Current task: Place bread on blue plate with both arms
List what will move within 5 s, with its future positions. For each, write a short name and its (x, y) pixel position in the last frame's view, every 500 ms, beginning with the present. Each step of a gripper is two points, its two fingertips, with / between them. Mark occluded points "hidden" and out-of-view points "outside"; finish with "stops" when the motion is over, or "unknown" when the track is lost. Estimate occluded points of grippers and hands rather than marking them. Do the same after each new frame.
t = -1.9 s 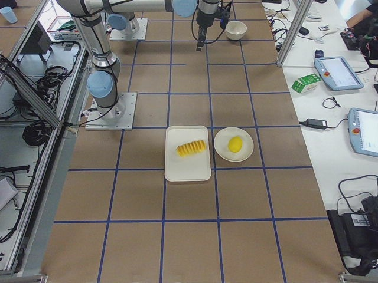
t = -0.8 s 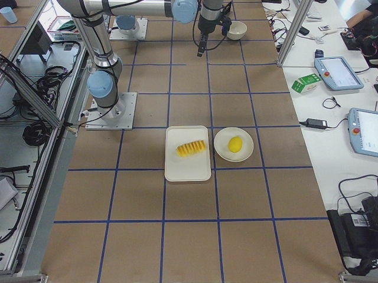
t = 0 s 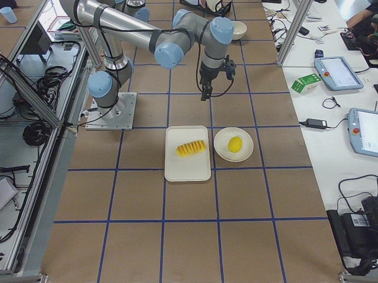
ridged yellow bread: (191, 148) (191, 148) (191, 148) (191, 148) (191, 148) (192, 147) (192, 145) (199, 135) (211, 118) (213, 101) (215, 84)
robot's left gripper: outside outside outside outside outside outside outside outside outside outside (208, 10)/(208, 10)
robot's right gripper: (201, 91)/(203, 107) (194, 115)/(199, 130) (190, 131)/(197, 146) (191, 139)/(197, 154) (189, 140)/(195, 154) (189, 141)/(194, 154) (190, 145)/(192, 149) (198, 139)/(199, 142) (211, 118)/(211, 120) (217, 91)/(218, 93) (219, 76)/(219, 78)

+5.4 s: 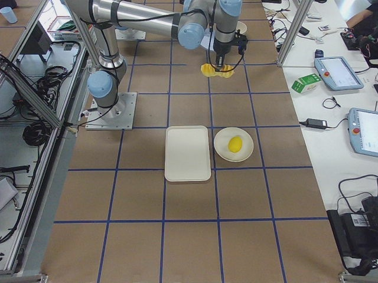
ridged yellow bread: (217, 71) (217, 61) (216, 57) (216, 54) (212, 55) (209, 57) (207, 61) stops
blue plate: (211, 41) (207, 55) (206, 59) (206, 62) stops
robot's left gripper: (212, 29)/(212, 29) (209, 46)/(209, 46) (209, 47)/(209, 48) (212, 23)/(213, 29) outside/(205, 4) outside stops
robot's right gripper: (218, 70)/(218, 71) (217, 59)/(217, 61) (218, 56)/(218, 58) (216, 53)/(216, 54) (212, 53)/(212, 54) (209, 56)/(209, 57) (206, 59)/(207, 60) (206, 55)/(208, 64) (209, 50)/(211, 60) (217, 48)/(216, 60) (214, 43)/(211, 55)

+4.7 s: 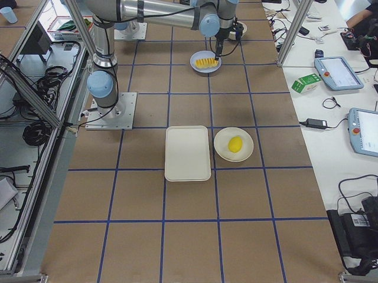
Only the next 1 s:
robot's right gripper: (217, 46)/(216, 58) (214, 42)/(211, 54) (214, 37)/(211, 49)

